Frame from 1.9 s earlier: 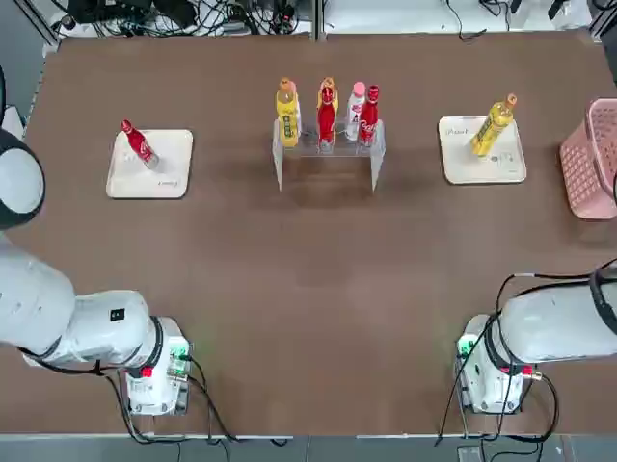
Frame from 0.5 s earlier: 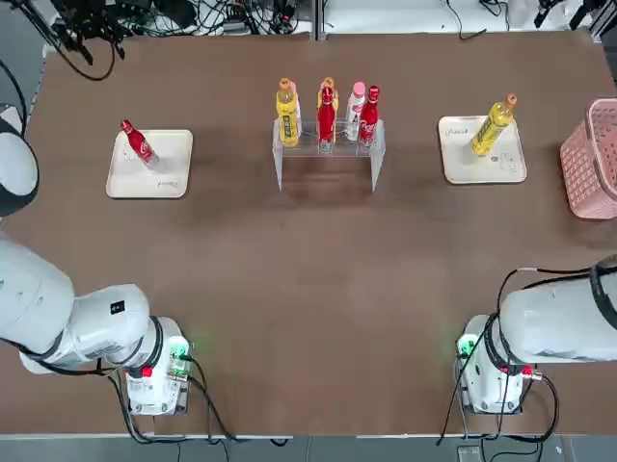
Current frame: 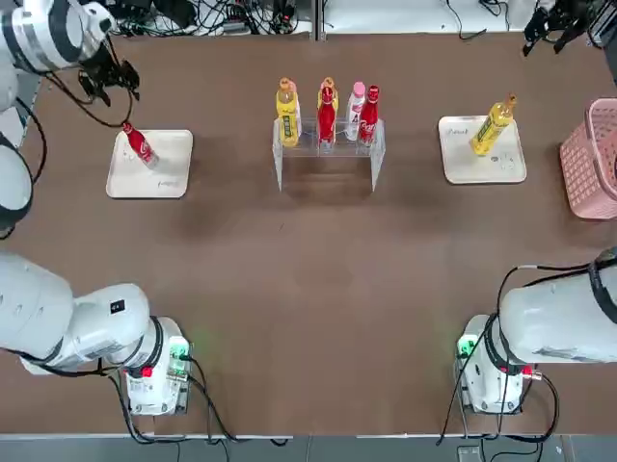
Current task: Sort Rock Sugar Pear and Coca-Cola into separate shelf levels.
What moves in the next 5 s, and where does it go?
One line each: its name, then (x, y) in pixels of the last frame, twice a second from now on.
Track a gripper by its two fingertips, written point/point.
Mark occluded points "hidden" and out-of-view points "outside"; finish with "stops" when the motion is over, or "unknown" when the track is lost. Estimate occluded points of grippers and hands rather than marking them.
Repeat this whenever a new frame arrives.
red Coca-Cola bottle: (141, 146) (141, 146) (141, 146) (141, 146) (141, 146) (137, 139) (148, 107) (195, 93) (237, 89) (261, 97) (278, 106)
left gripper: (109, 105)/(138, 99) (115, 130)/(141, 123) (118, 133)/(138, 127) (120, 134)/(137, 129) (122, 133)/(134, 128) (117, 123)/(129, 119) (127, 84)/(140, 81) (176, 68)/(190, 64) (220, 62)/(235, 59) (247, 71)/(261, 68) (266, 80)/(281, 78)
right gripper: (525, 55)/(556, 53) (516, 80)/(546, 78) (509, 90)/(538, 92) (500, 99)/(529, 102) (498, 104)/(525, 108) (497, 108)/(522, 113) (498, 111)/(519, 115) (500, 112)/(516, 115) (502, 108)/(515, 111) (503, 106)/(515, 109) (502, 102)/(514, 105)

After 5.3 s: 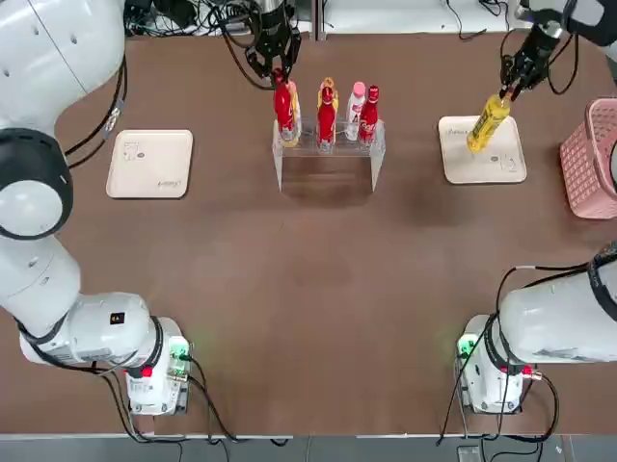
red Coca-Cola bottle: (283, 107) (288, 113) (290, 116) stops
yellow pear drink bottle: (490, 121) (480, 90) (435, 71) (406, 70) (389, 76) (379, 80) (376, 84) (371, 92) (365, 103) (362, 109) (359, 113)
left gripper: (272, 82)/(286, 80) (280, 90)/(293, 89) (283, 95)/(296, 94) (280, 97)/(301, 95) (260, 79)/(290, 72) (224, 57)/(255, 46) (180, 41)/(203, 29) outside outside outside outside
right gripper: (501, 97)/(513, 100) (493, 61)/(505, 64) (443, 40)/(457, 42) (410, 39)/(426, 42) (392, 46)/(407, 49) (381, 51)/(395, 55) (378, 54)/(392, 58) (374, 62)/(387, 67) (369, 75)/(381, 79) (366, 83)/(379, 86) (362, 87)/(379, 92)

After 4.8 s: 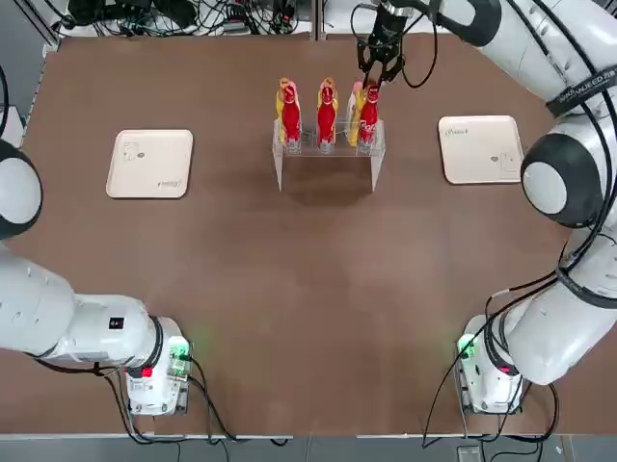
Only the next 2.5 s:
right gripper: (364, 88)/(378, 90) (362, 82)/(383, 90) (370, 57)/(400, 73) (426, 26)/(458, 35) (480, 10)/(514, 14) outside

